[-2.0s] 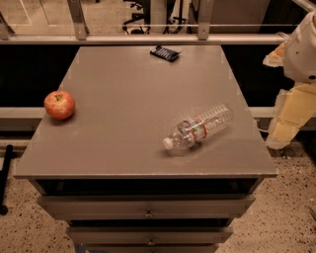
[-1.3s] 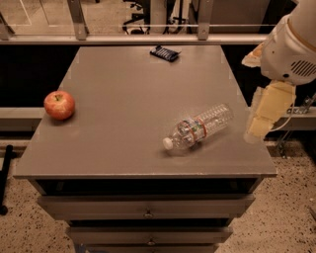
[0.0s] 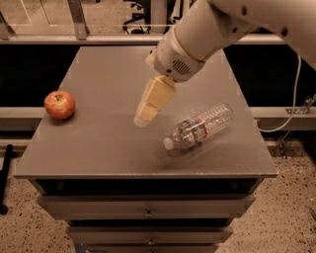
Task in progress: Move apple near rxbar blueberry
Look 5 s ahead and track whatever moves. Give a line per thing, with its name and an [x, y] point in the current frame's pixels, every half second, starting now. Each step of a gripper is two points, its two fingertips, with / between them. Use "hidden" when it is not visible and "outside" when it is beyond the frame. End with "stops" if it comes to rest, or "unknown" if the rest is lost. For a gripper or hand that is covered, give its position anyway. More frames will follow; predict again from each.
red apple: [60, 105] [60, 105] [60, 105] [60, 105] [60, 105] [56, 107] [63, 103] [79, 93] [78, 93] [91, 88] [120, 71]
robot gripper: [140, 123]/[148, 60] [98, 122]/[110, 64] [72, 126]/[88, 69] [57, 129]/[76, 75] [50, 130]/[71, 81] [45, 122]/[59, 91] [50, 115]/[62, 89] [68, 104]/[79, 80] [67, 104]/[79, 80] [79, 99]/[92, 75] [107, 82]/[121, 57]

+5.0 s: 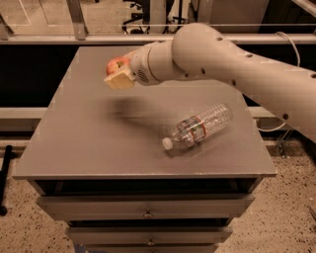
red apple: [120, 71] [147, 56] [151, 53] [161, 53] [175, 51] [187, 50] [190, 48] [190, 50] [190, 51] [186, 52] [187, 55]
robot gripper: [107, 82]/[121, 57] [133, 67]/[149, 43] [137, 64]/[154, 41] [147, 62]/[164, 41] [162, 58]/[178, 40] [174, 55]/[189, 40] [177, 51]/[193, 39] [178, 53]/[193, 40] [178, 54]/[193, 41] [174, 56]/[189, 42] [167, 59]/[188, 42]

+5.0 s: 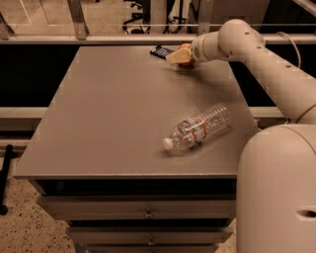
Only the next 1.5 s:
robot gripper: [167, 59]/[188, 42] [166, 61]/[190, 41] [177, 58]/[201, 39] [187, 55]/[210, 38]

